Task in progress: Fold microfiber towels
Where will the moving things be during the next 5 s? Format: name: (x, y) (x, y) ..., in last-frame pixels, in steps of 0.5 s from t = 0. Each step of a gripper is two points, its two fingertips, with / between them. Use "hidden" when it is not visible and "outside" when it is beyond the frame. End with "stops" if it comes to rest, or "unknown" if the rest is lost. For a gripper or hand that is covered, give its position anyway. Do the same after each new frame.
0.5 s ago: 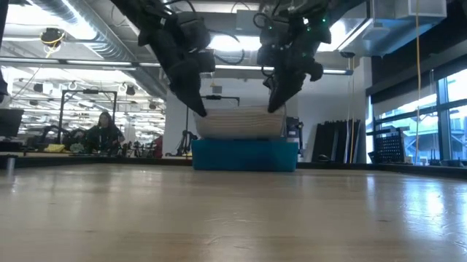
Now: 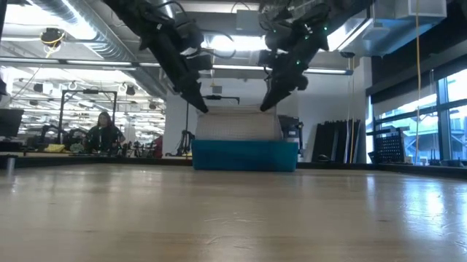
white folded towel: (238, 127) (238, 132) (238, 137) (239, 140) hidden hidden (239, 144) stops
robot's left gripper: (203, 113)/(203, 113) (205, 129)/(205, 129) (207, 132)/(207, 133) (204, 122)/(206, 124) (223, 115)/(224, 115) (214, 142)/(215, 143) (214, 144)/(215, 145) (209, 104)/(210, 104) (174, 69)/(174, 65) (130, 58)/(126, 51) (121, 53)/(113, 46)
robot's right gripper: (265, 112)/(265, 112) (265, 135)/(265, 135) (270, 137)/(269, 136) (274, 124)/(275, 118) (248, 119)/(249, 119) (256, 147)/(256, 147) (259, 154)/(259, 153) (261, 111)/(262, 112) (292, 87)/(293, 91) (336, 81)/(336, 87) (356, 62)/(352, 67)

